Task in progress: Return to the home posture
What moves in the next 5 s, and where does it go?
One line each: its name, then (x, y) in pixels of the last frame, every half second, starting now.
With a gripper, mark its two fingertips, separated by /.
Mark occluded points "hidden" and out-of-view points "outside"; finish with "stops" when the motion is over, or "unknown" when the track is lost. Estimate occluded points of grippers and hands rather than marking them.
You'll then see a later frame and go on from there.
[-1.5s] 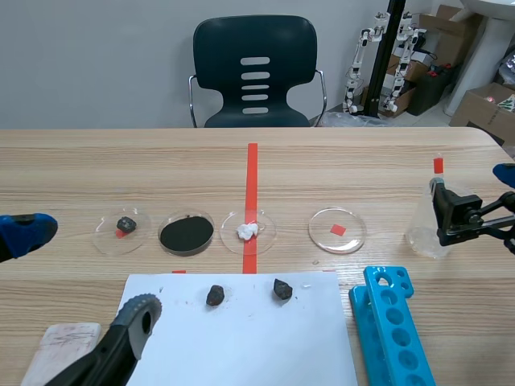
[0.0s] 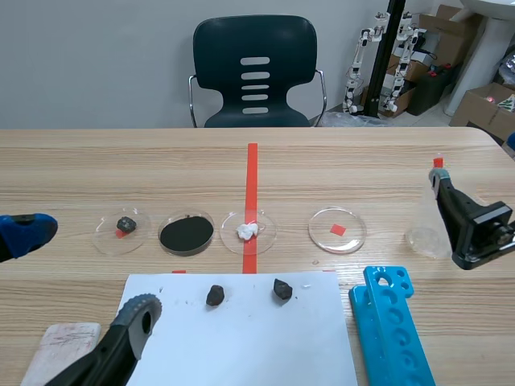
left gripper: (55, 224)/(153, 300) (56, 207)/(151, 294) (51, 194)/(141, 287) (64, 177)/(148, 274) (77, 184)/(159, 283) (81, 188)/(162, 286) (81, 190)/(162, 286) (80, 195)/(161, 284) stops
right gripper: (509, 141)/(438, 173) (435, 211)/(356, 270) (397, 260)/(315, 335) (394, 263)/(311, 341) (394, 262)/(312, 340) (394, 262)/(312, 339) (394, 262)/(311, 339) (394, 262)/(311, 339) (397, 259)/(314, 336) (405, 251)/(322, 328) (406, 251)/(323, 328)

